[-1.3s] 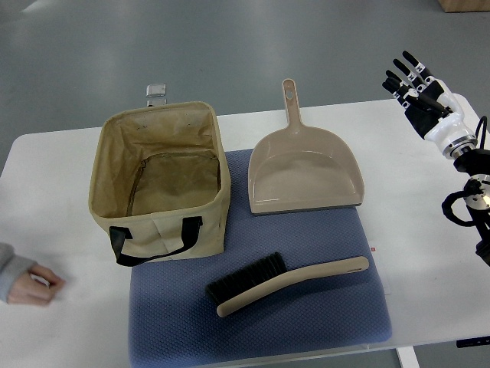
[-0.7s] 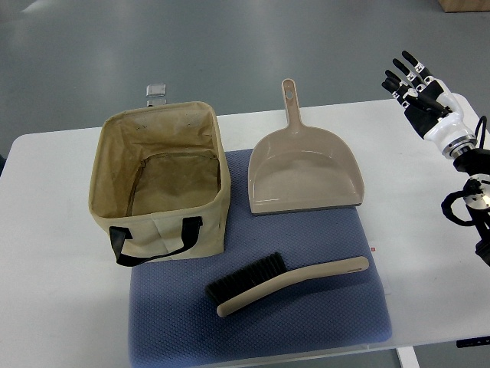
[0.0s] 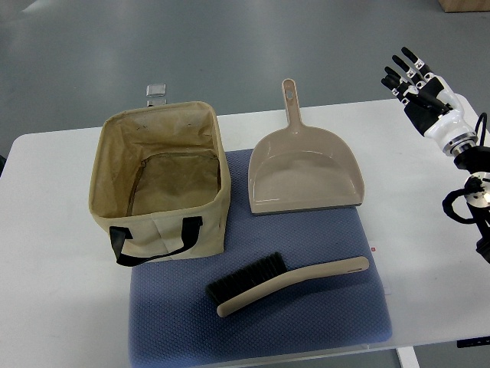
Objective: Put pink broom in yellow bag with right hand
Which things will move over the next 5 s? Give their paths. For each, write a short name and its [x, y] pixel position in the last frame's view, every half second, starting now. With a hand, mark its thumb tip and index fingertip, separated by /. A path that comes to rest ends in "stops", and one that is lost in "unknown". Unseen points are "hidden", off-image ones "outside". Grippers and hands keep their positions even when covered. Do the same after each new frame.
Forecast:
pink broom with black bristles: [280, 283] [280, 283] [280, 283] [280, 283] [280, 283] [280, 283] [280, 283] [280, 283] [278, 284] [289, 225] [288, 140]
right robot hand: [407, 95]/[403, 48] [409, 94]/[403, 46] [401, 100]/[390, 48] [352, 135]/[340, 76] [326, 226]/[287, 169] [334, 271]/[290, 233] [336, 280]/[299, 258] [334, 282]/[301, 266] [328, 277]/[305, 265] [338, 206]/[322, 195] [338, 111]/[326, 101]

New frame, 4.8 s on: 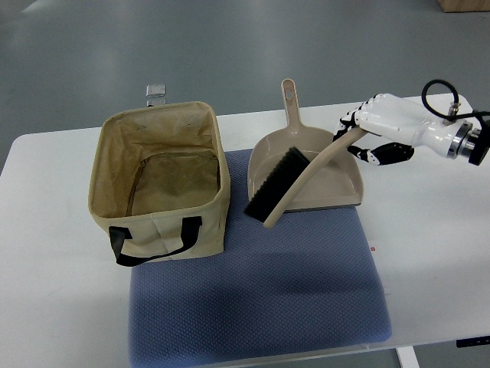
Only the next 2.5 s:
pink broom with black bristles: [299, 178] [271, 81] [207, 131] [191, 152] [189, 156] [187, 159]
right robot hand: [348, 149]/[335, 140] [324, 52]/[310, 41] [249, 77]/[223, 55] [275, 93]/[258, 63] [329, 101]/[327, 63] [373, 107]/[383, 64]

